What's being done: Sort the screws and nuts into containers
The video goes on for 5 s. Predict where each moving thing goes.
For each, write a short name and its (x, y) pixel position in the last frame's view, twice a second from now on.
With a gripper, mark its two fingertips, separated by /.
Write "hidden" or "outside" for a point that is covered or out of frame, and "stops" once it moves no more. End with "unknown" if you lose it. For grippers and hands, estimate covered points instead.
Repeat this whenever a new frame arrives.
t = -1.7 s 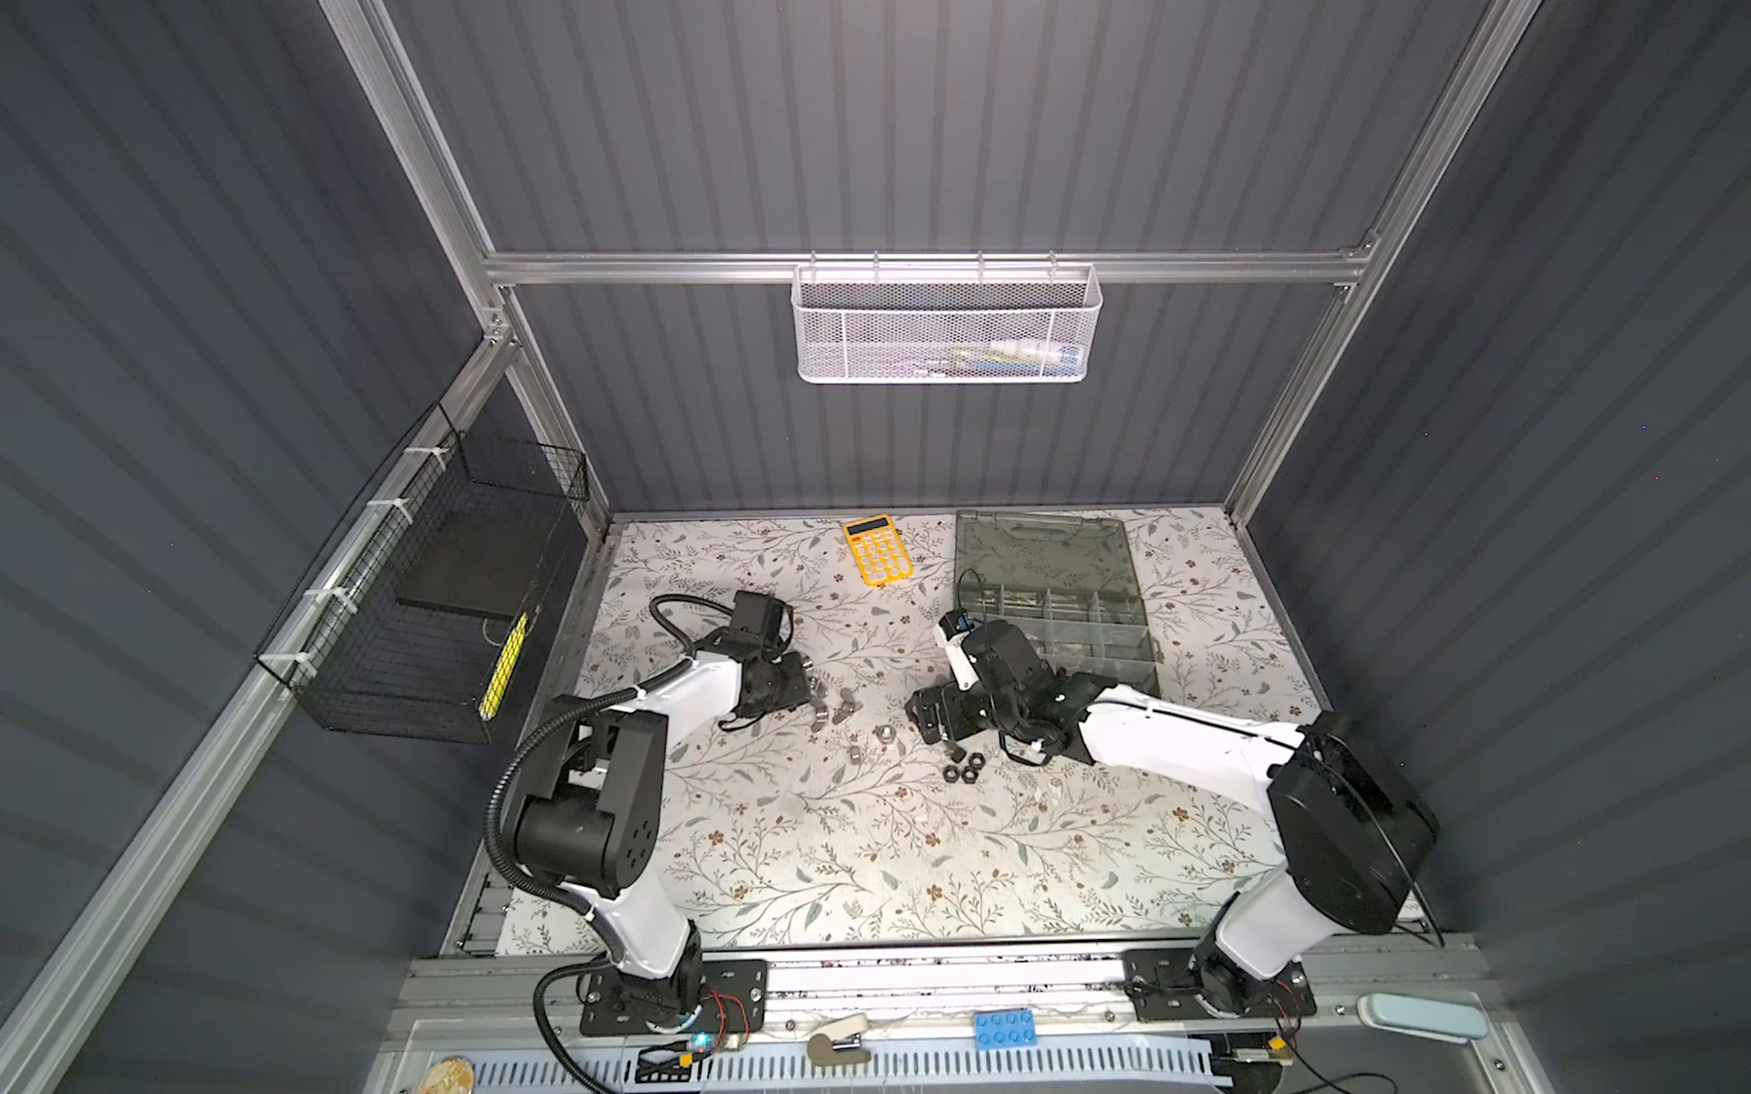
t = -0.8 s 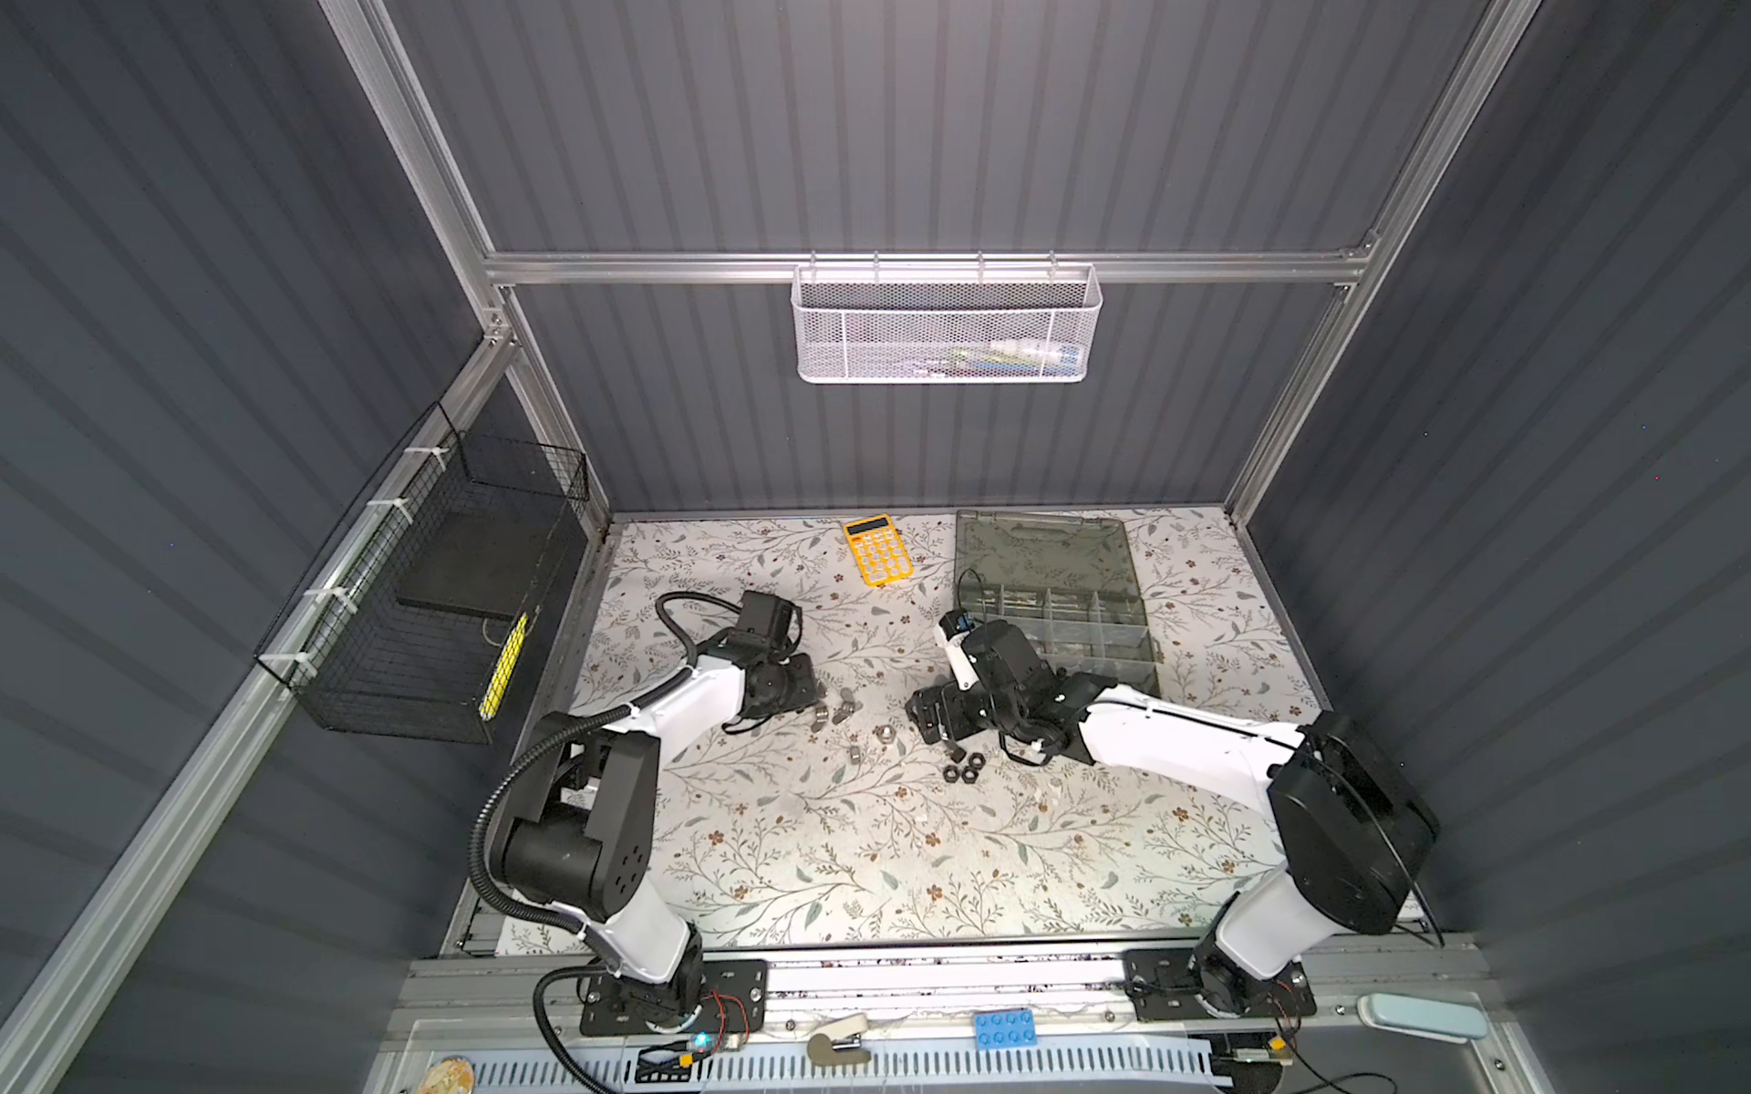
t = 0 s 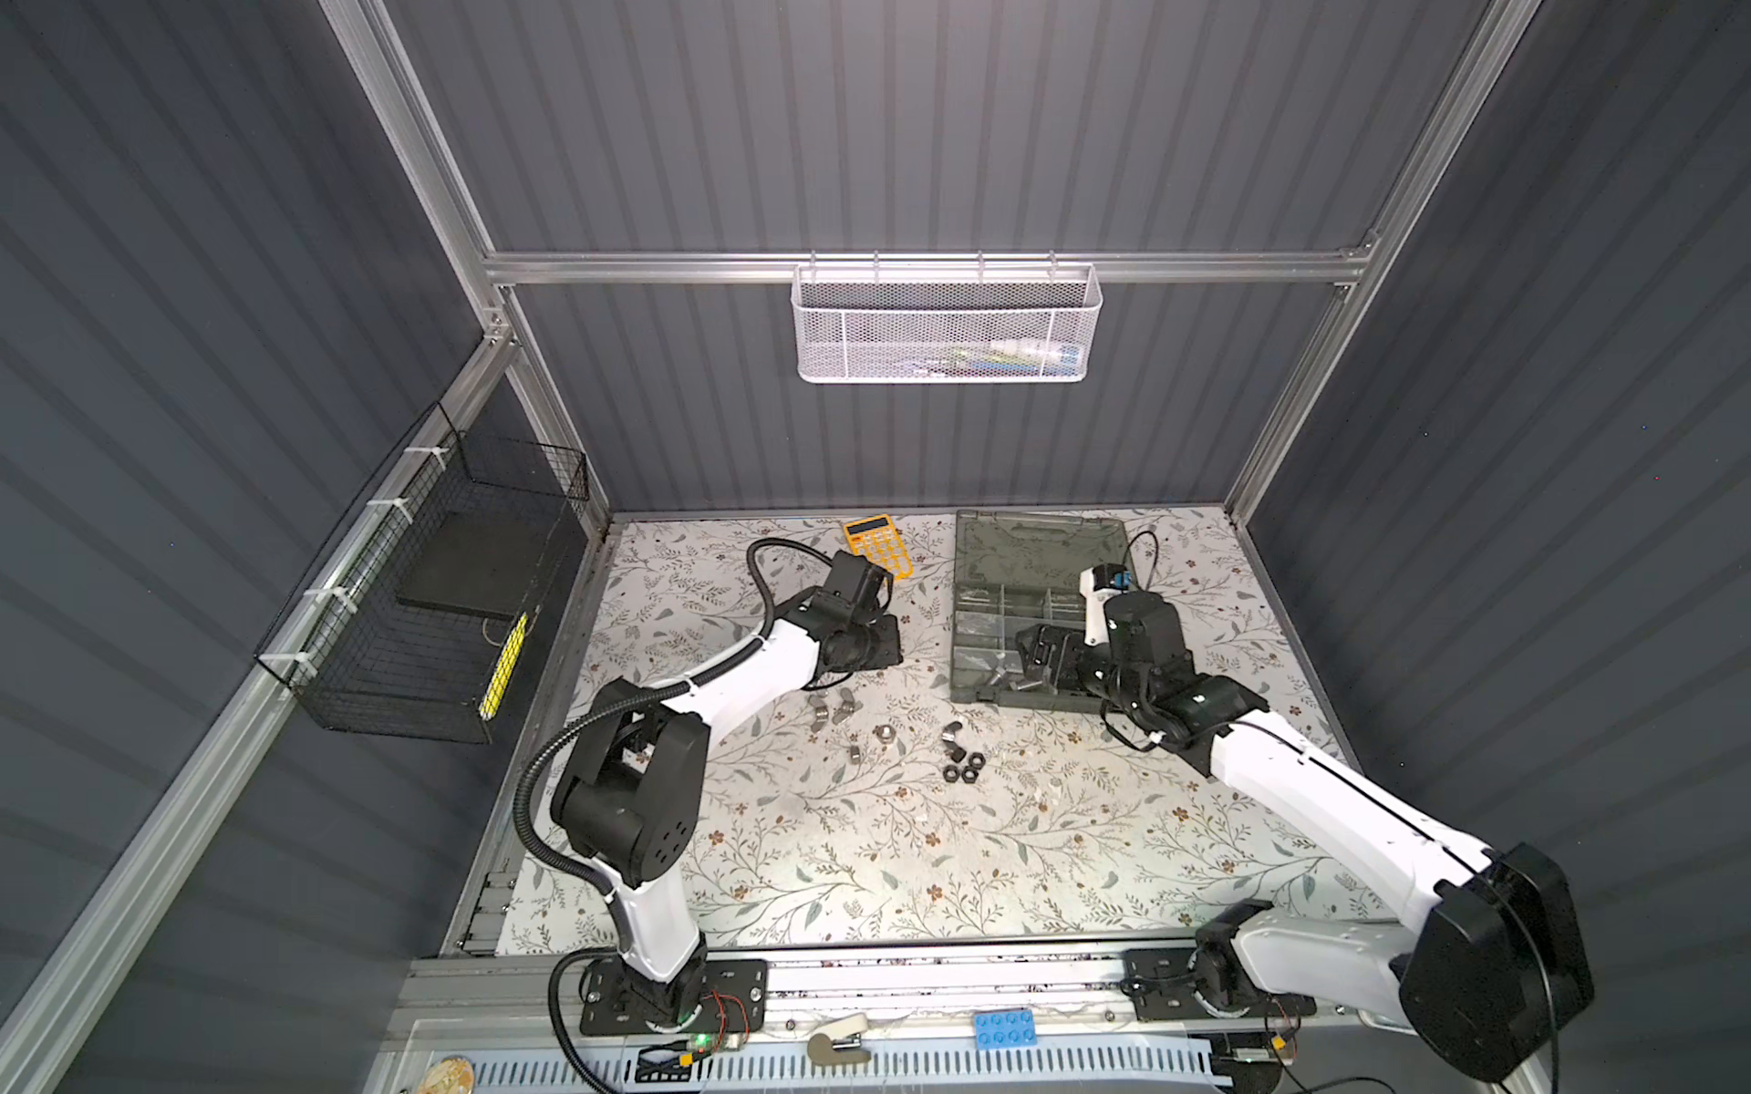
robot's left gripper: (883, 649)/(888, 649) (982, 637)/(988, 637) (1046, 653)/(1051, 653) (1065, 659)/(1070, 659) (1064, 662)/(1074, 663) (1060, 660)/(1079, 661) (1048, 648)/(1078, 652) (998, 620)/(1041, 624) (895, 644)/(959, 641) (829, 685)/(892, 676) (797, 715)/(854, 698)
robot's right gripper: (1016, 637)/(1075, 641) (1075, 636)/(1132, 655) (1106, 643)/(1160, 670) (1120, 646)/(1173, 676) (1126, 645)/(1176, 676) (1125, 648)/(1174, 679) (1123, 648)/(1173, 679) (1117, 648)/(1167, 678) (1061, 658)/(1117, 674) (976, 690)/(1026, 689) (930, 723)/(966, 718)

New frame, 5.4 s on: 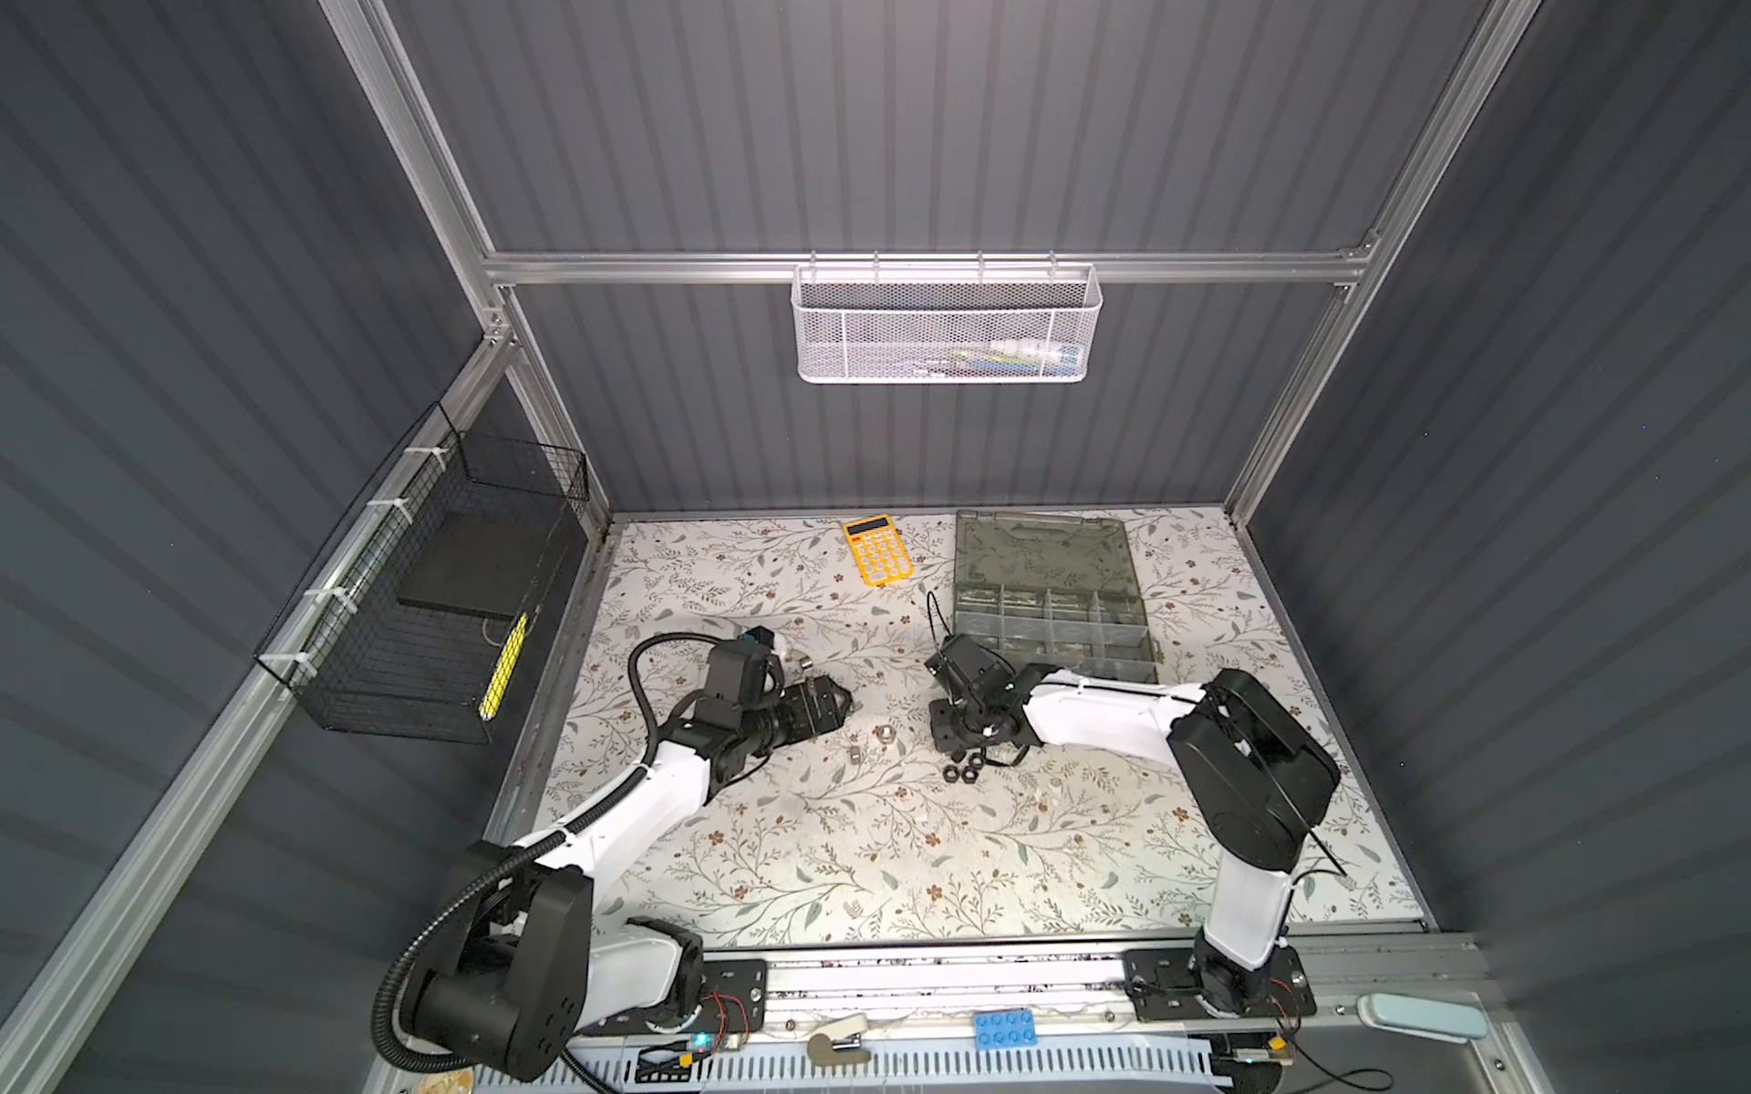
robot's left gripper: (794, 717)/(848, 698) (798, 728)/(851, 708) (797, 729)/(850, 709) (798, 733)/(851, 712) (800, 728)/(852, 707) (810, 708)/(859, 685) (858, 700)/(908, 682) (868, 691)/(919, 673) (868, 691)/(919, 672) (865, 692)/(917, 674) (845, 702)/(902, 685)
robot's right gripper: (933, 726)/(957, 723) (937, 727)/(951, 725) (937, 725)/(947, 724) (936, 722)/(945, 720) (929, 712)/(938, 710) (930, 689)/(938, 687) (970, 635)/(978, 635) (972, 614)/(981, 615) (971, 625)/(979, 626) (968, 626)/(984, 627) (963, 608)/(995, 610)

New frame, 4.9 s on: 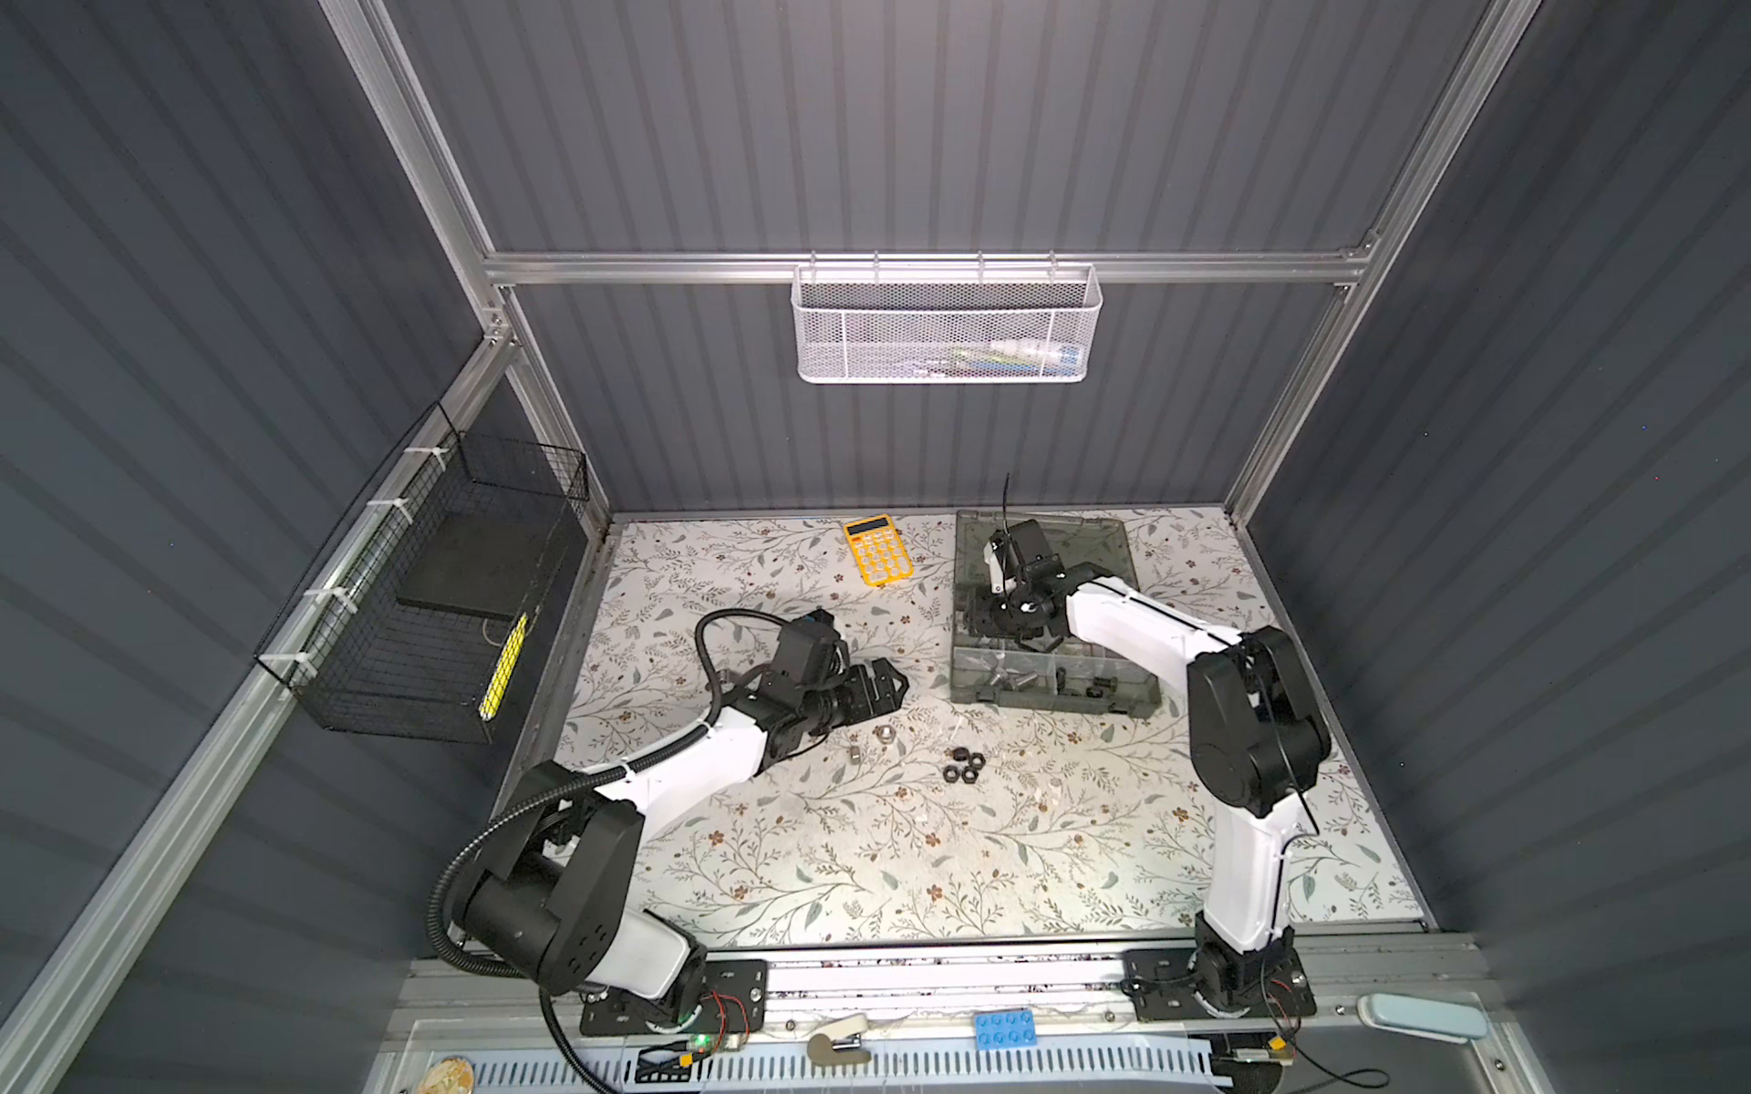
robot's left gripper: (851, 702)/(906, 684) (832, 677)/(895, 668) (829, 699)/(887, 698) (817, 699)/(871, 698) (821, 702)/(865, 701) (835, 697)/(876, 698) (838, 706)/(869, 706) (846, 708)/(862, 709) (851, 704)/(861, 705) (884, 672)/(895, 672) (970, 636)/(980, 638)
robot's right gripper: (964, 616)/(991, 617) (958, 633)/(1015, 633) (942, 684)/(998, 669) (936, 691)/(991, 677) (934, 692)/(988, 680) (932, 691)/(986, 679) (932, 691)/(986, 679) (932, 691)/(986, 679) (934, 688)/(989, 676) (956, 675)/(1012, 668) (1006, 654)/(1063, 660)

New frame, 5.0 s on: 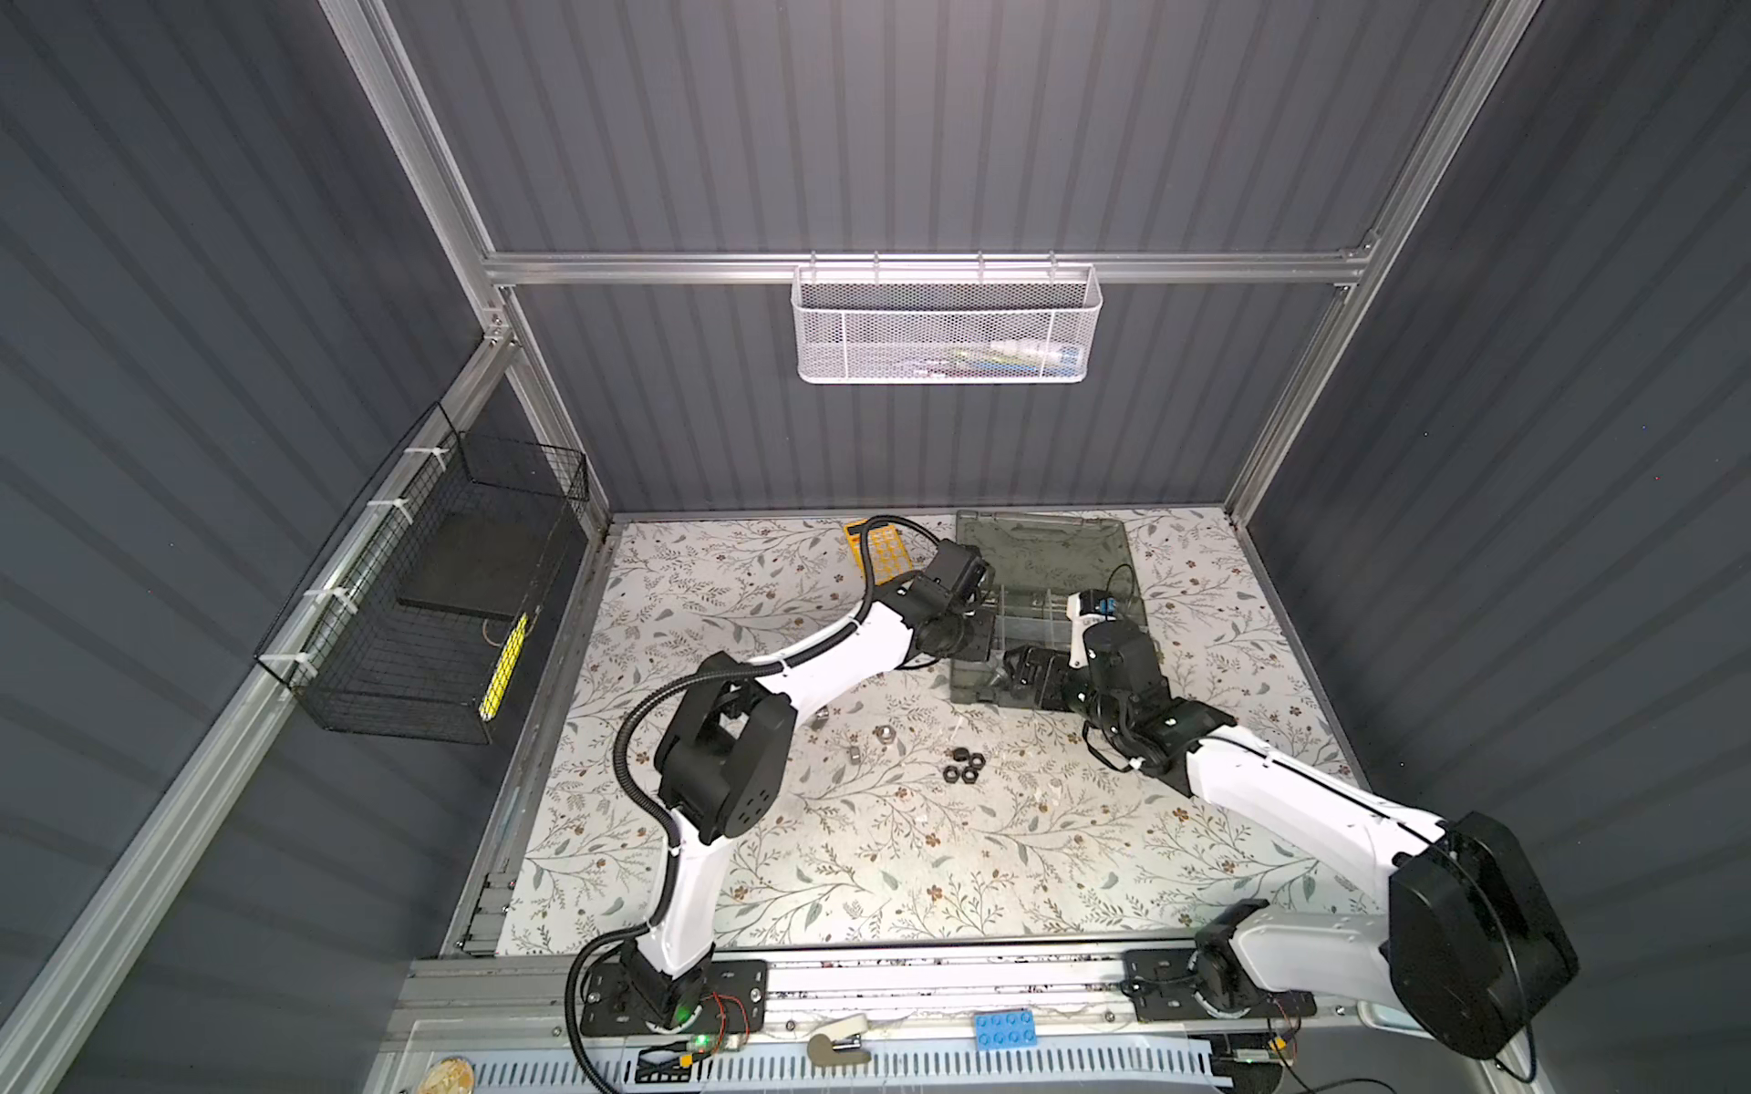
robot's left gripper: (970, 636)/(980, 638) (987, 627)/(997, 629) (979, 640)/(996, 642) (953, 631)/(987, 637) (886, 619)/(952, 628) (797, 684)/(863, 678) (798, 706)/(835, 700) (814, 708)/(839, 704) stops
robot's right gripper: (1006, 654)/(1063, 660) (1014, 652)/(1070, 661) (1015, 651)/(1071, 661) (1015, 651)/(1070, 661) (1006, 654)/(1060, 661) (944, 679)/(1001, 667) (928, 694)/(984, 678) stops

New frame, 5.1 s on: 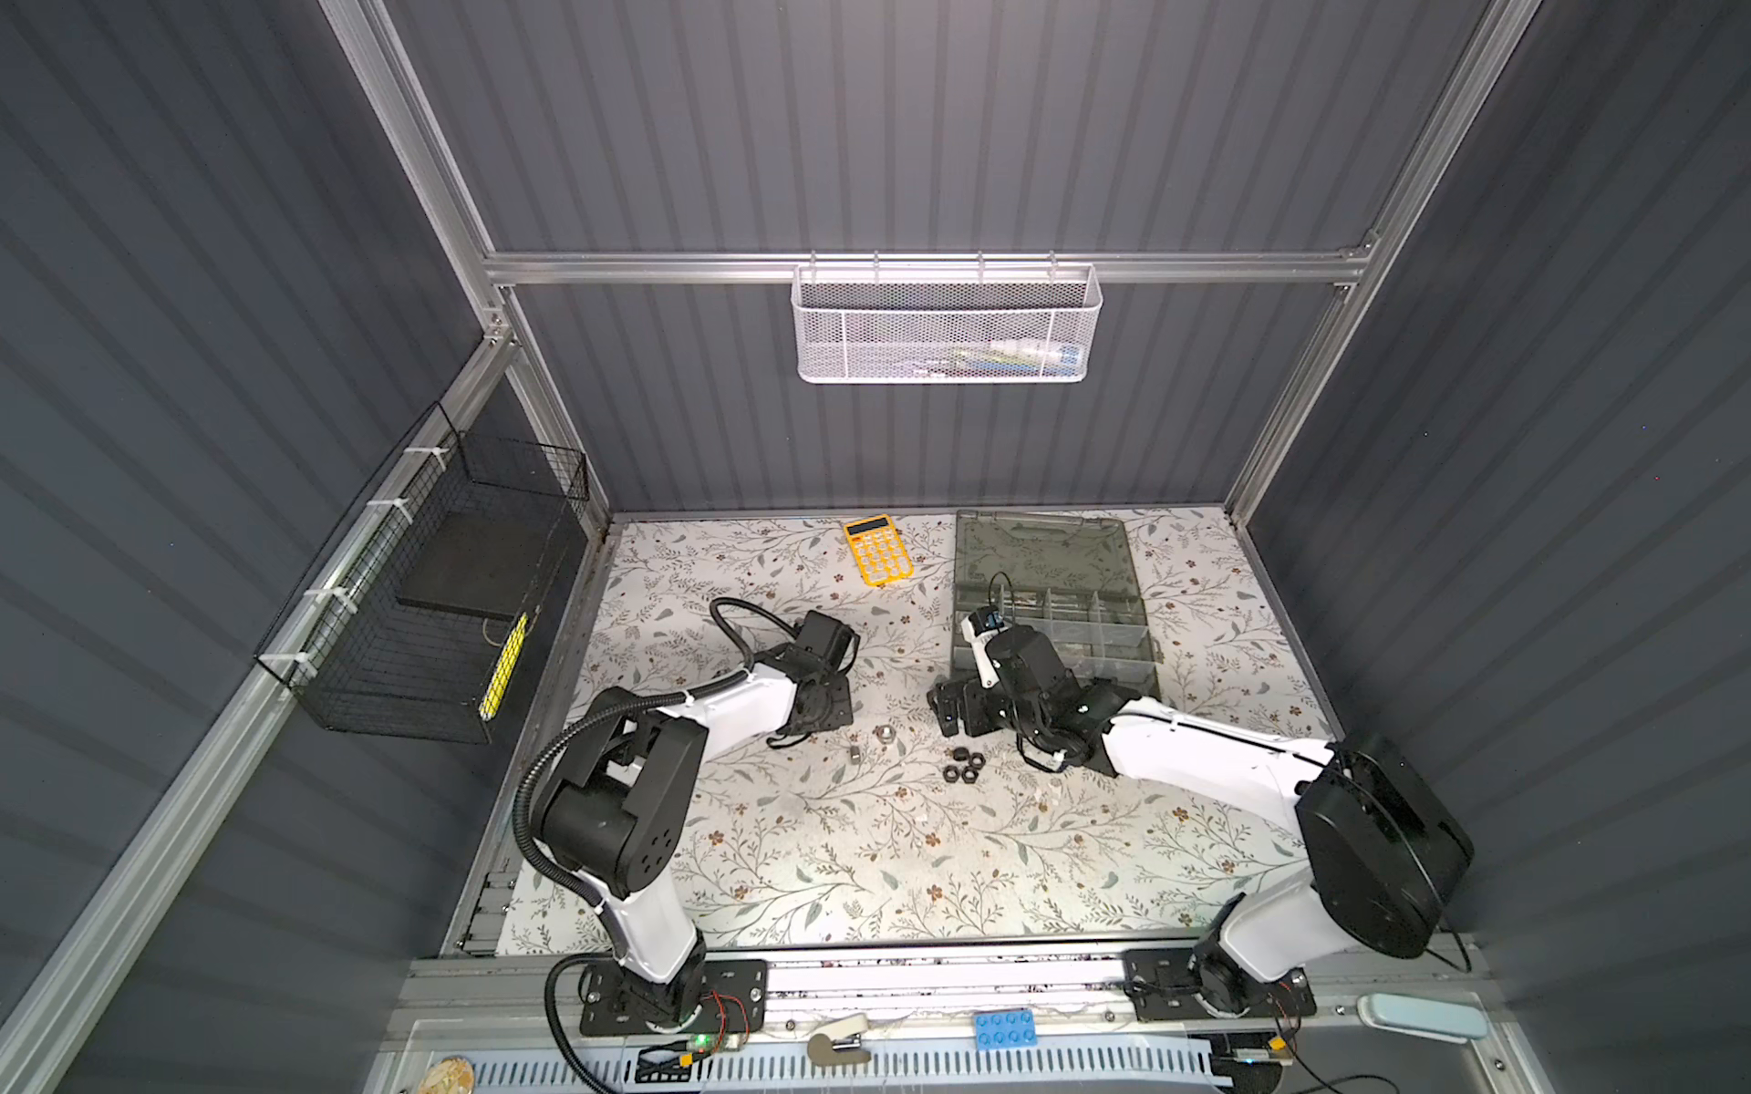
robot's left gripper: (820, 715)/(830, 714) (821, 715)/(831, 714) (829, 718)/(839, 717) (846, 699)/(857, 698) (894, 650)/(904, 649) (956, 626)/(966, 626) (976, 626)/(985, 625) (975, 633)/(988, 632) (966, 633)/(991, 631) (945, 616)/(990, 614) (901, 621)/(965, 619)
robot's right gripper: (929, 695)/(985, 678) (929, 694)/(985, 678) (929, 694)/(985, 678) (932, 691)/(989, 675) (961, 673)/(1019, 662) (1002, 652)/(1060, 654) (1004, 650)/(1061, 654) (1003, 651)/(1060, 654) (1003, 651)/(1059, 654) (1001, 652)/(1057, 655) (964, 678)/(1019, 669)

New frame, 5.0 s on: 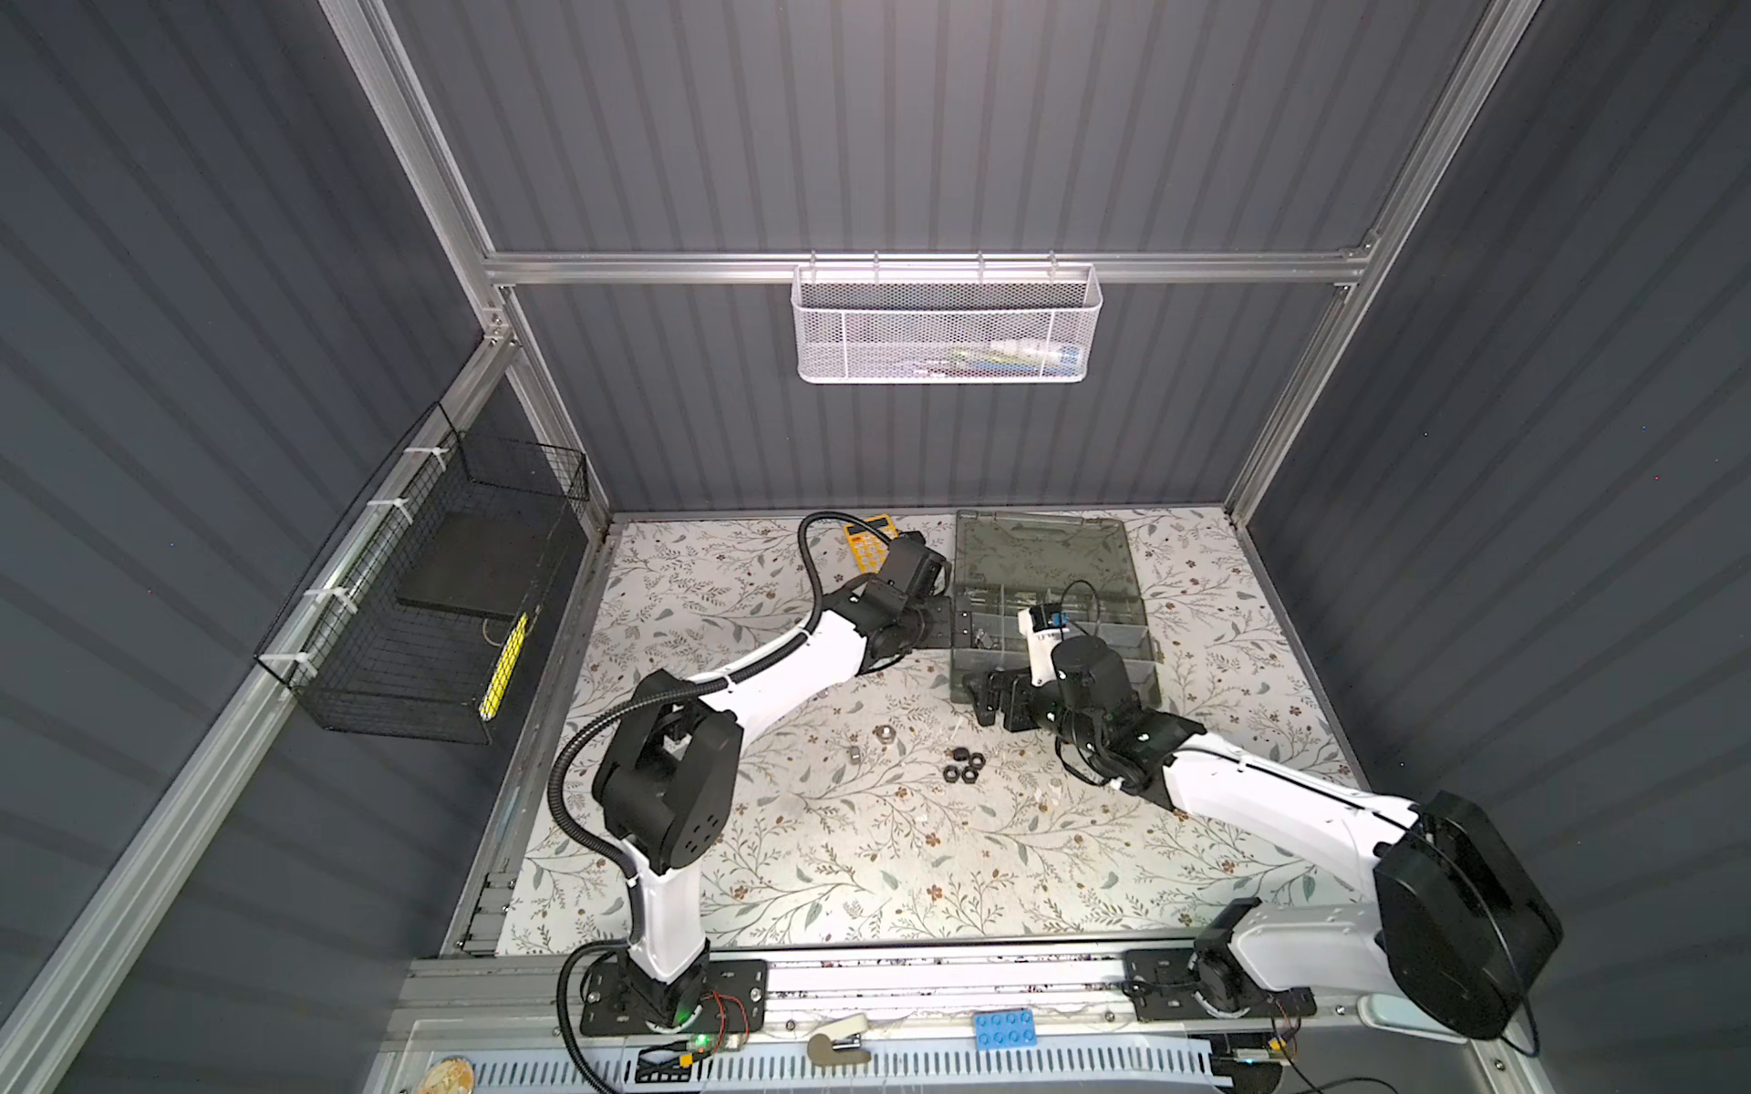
robot's left gripper: (901, 621)/(964, 619) (815, 661)/(878, 651) (785, 679)/(838, 656) (802, 677)/(837, 656) (805, 676)/(833, 659) (805, 681)/(832, 663) (812, 693)/(837, 675) (818, 682)/(838, 670) (822, 681)/(843, 674) (824, 683)/(837, 681) (839, 693)/(850, 692)
robot's right gripper: (964, 678)/(1019, 670) (914, 704)/(965, 683) (881, 728)/(930, 699) (877, 734)/(926, 702) (879, 732)/(928, 701) (880, 732)/(929, 701) (881, 730)/(931, 699) (882, 727)/(933, 696) (883, 725)/(935, 695) stops

